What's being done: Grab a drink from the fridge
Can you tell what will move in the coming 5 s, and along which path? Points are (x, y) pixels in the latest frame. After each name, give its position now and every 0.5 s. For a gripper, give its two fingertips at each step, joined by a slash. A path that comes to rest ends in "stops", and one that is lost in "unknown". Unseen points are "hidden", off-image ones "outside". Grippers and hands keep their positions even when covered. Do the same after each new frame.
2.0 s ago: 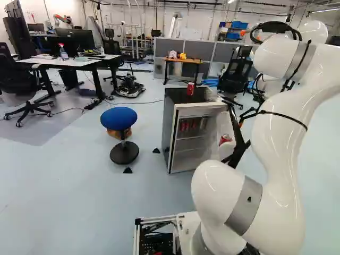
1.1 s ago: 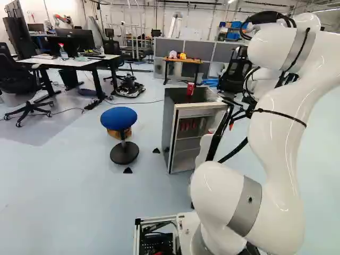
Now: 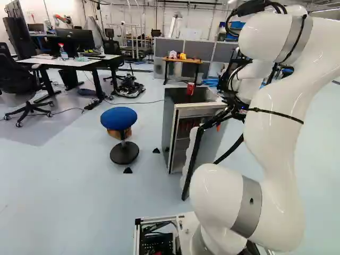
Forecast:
black mini fridge door: (203, 150) (201, 148) (200, 146) (199, 144) (199, 143) stops
robot's right gripper: (218, 132)/(241, 141) (212, 131)/(234, 138) (206, 129)/(228, 135) (200, 126)/(221, 132) (195, 124)/(215, 128) (193, 121)/(213, 125) (193, 118)/(213, 122) (194, 117)/(213, 120) (194, 117)/(213, 121) (193, 121)/(213, 125) (194, 119)/(214, 122)

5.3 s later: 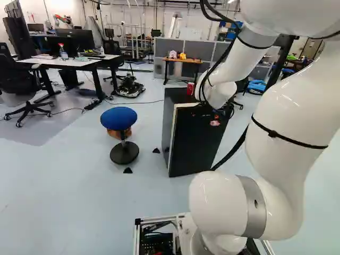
robot's right gripper: (194, 114)/(214, 117) (192, 104)/(212, 105) (190, 93)/(210, 94) (189, 89)/(208, 90) (187, 88)/(206, 88) (186, 86)/(204, 86) (185, 85)/(203, 85) (185, 83)/(203, 84) (184, 82)/(201, 83) (183, 82)/(200, 83) (183, 87)/(198, 87)

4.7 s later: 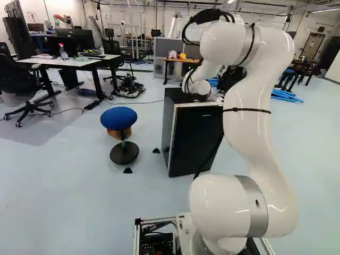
robot's right gripper: (183, 84)/(199, 85) (182, 88)/(198, 88) (182, 87)/(198, 87) (182, 86)/(198, 87) (186, 86)/(192, 87) (187, 84)/(193, 84) (187, 82)/(193, 83) (187, 82)/(193, 83) (185, 83)/(192, 83) (184, 85)/(191, 85) (182, 89)/(190, 90)

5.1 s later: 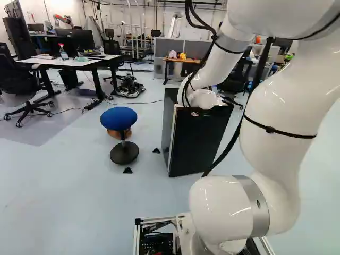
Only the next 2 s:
robot's right gripper: (182, 91)/(189, 91) (181, 99)/(189, 99) (180, 107)/(189, 107) (180, 112)/(189, 112) (180, 114)/(189, 114)

